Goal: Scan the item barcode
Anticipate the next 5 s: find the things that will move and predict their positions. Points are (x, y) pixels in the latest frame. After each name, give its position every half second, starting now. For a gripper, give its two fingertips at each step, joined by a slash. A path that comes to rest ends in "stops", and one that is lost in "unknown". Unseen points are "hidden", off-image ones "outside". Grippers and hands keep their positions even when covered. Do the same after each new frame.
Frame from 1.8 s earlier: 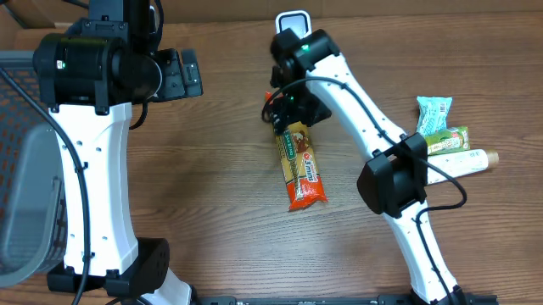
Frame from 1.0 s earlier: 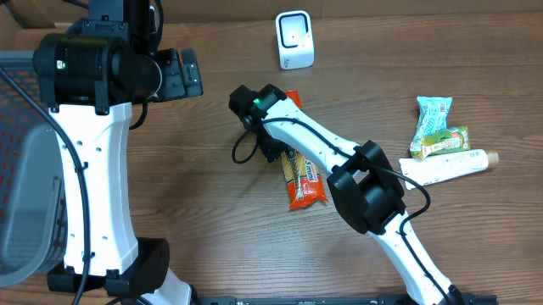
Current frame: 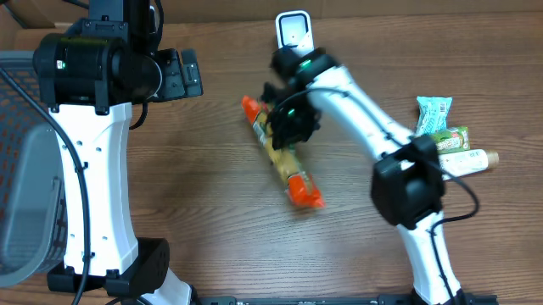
spaghetti pack with orange ends: (281, 152) (304, 165) (305, 165) (305, 165) (305, 165) (305, 165) (305, 165) (305, 156) (304, 133) (314, 110) (337, 96)
robot's right gripper: (278, 147)/(280, 147) (302, 160)/(307, 161) (340, 131)/(351, 133) (338, 118)/(351, 118) (342, 116)/(366, 112) (303, 172)/(337, 159) (292, 198)/(323, 177) (309, 190)/(312, 189) (308, 170)/(312, 168) (320, 136)/(322, 135) (336, 125)/(338, 124)

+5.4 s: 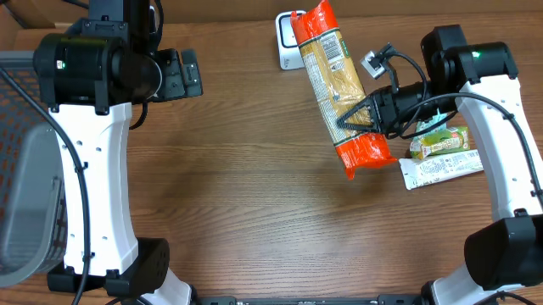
spaghetti pack with orange ends: (339, 91) (347, 52) (347, 27) (337, 24) (327, 36) (317, 40) (314, 45) (310, 50) (367, 38) (479, 72) (484, 114)
robot's right gripper: (339, 123)/(340, 121) (332, 94)/(336, 94) (338, 35)/(344, 34) (342, 40)/(346, 37) (337, 53)/(340, 50) (334, 58)/(337, 54) (330, 60)/(332, 56) (327, 75)/(330, 71) (368, 49)/(374, 49) (447, 97)/(452, 102) (461, 126)/(465, 131)

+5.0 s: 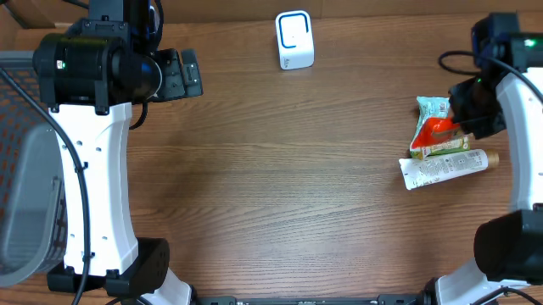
spaghetti pack with orange ends: (484, 114) (477, 127) (471, 139) (464, 151) stops
teal snack packet: (430, 124) (428, 120) (427, 117) (425, 114) stops
green snack packet: (441, 144) (439, 141) (436, 138) (434, 135) stops
white tube with gold cap: (447, 167) (449, 171) (452, 176) (454, 180) stops
robot's right gripper: (461, 126)/(465, 131) (447, 149)/(450, 154) (445, 139)/(457, 154) (430, 129)/(462, 158) (393, 109)/(438, 127) (381, 112)/(430, 125) (381, 112)/(430, 125) (392, 109)/(443, 122) (417, 81)/(470, 95) (446, 92)/(494, 105) (437, 128)/(480, 133)

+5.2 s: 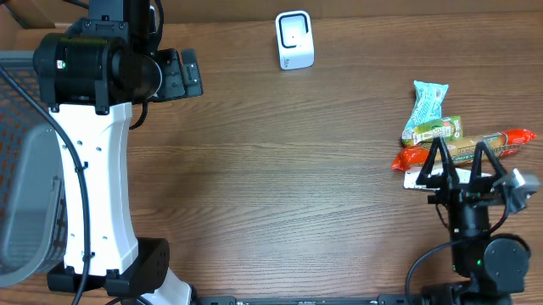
robot's left gripper: (137, 92)/(192, 80) (137, 92)/(192, 80) (137, 92)/(192, 80) (137, 92)/(192, 80) (137, 92)/(192, 80) (137, 92)/(192, 79) (125, 95)/(182, 82) (105, 136)/(163, 116) (151, 143)/(199, 136) (172, 156)/(216, 156) (177, 169)/(220, 170)
robot's right gripper: (433, 140)/(475, 143) (426, 159)/(465, 159) (416, 163)/(454, 167) (411, 167)/(448, 172) stops

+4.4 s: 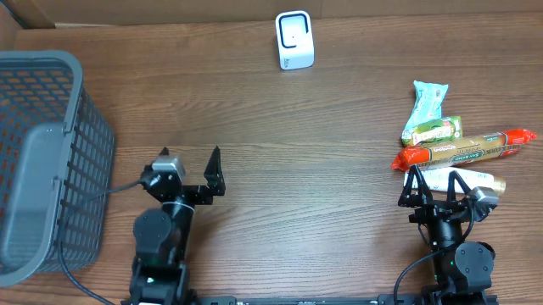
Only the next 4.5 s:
robot's left gripper: (170, 152)/(214, 151) (177, 166)/(219, 167) (172, 178)/(215, 178) (165, 181)/(210, 182) stops

